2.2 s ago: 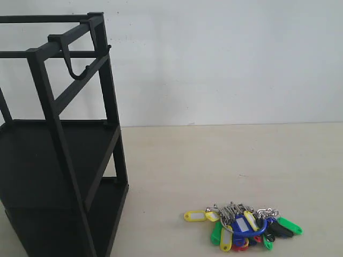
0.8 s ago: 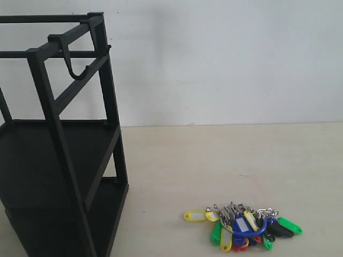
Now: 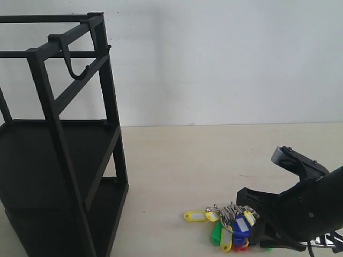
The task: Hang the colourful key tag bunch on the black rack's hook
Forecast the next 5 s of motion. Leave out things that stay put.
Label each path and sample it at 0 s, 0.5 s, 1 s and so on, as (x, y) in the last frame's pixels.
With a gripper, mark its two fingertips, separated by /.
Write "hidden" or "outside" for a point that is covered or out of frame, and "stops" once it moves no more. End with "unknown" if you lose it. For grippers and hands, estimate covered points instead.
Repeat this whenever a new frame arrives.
colourful key tag bunch: (244, 226) (244, 226) (244, 226) (244, 226) (244, 226) (241, 226) (234, 217) (245, 191) (239, 174) (233, 163) (232, 163)
robot's right gripper: (250, 237)/(260, 241) (254, 233)/(272, 245) (252, 232)/(277, 251) (253, 224)/(277, 243) (255, 221)/(279, 240) (242, 220)/(265, 238) (251, 223)/(254, 225) (266, 154)/(268, 155) (251, 150)/(253, 150) (251, 135)/(253, 135) (250, 137)/(252, 137)

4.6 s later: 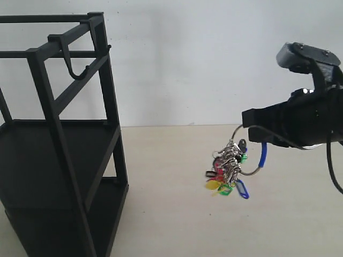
colourful key tag bunch: (235, 161) (231, 163) (222, 162) (186, 143) (143, 129) (111, 124) (98, 123) (94, 124) (92, 125) (91, 129) (89, 136)
robot's right gripper: (250, 134)/(253, 135) (253, 133)/(256, 133) (238, 130)/(240, 130) (211, 108)/(214, 108) (160, 83)/(163, 84) (128, 75)/(131, 75) (112, 72)/(116, 72) (95, 74)/(98, 74) (95, 74)/(98, 74) (75, 76)/(79, 76) (59, 68)/(96, 66)

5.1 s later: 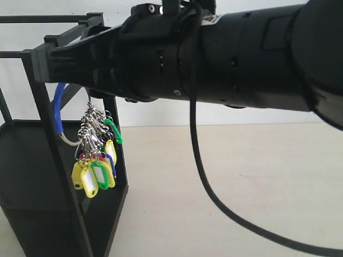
robot's right gripper: (60, 62)/(95, 61) (96, 82)/(130, 79) (170, 227)/(194, 200) outside outside (319, 218)/(319, 218) outside outside outside stops

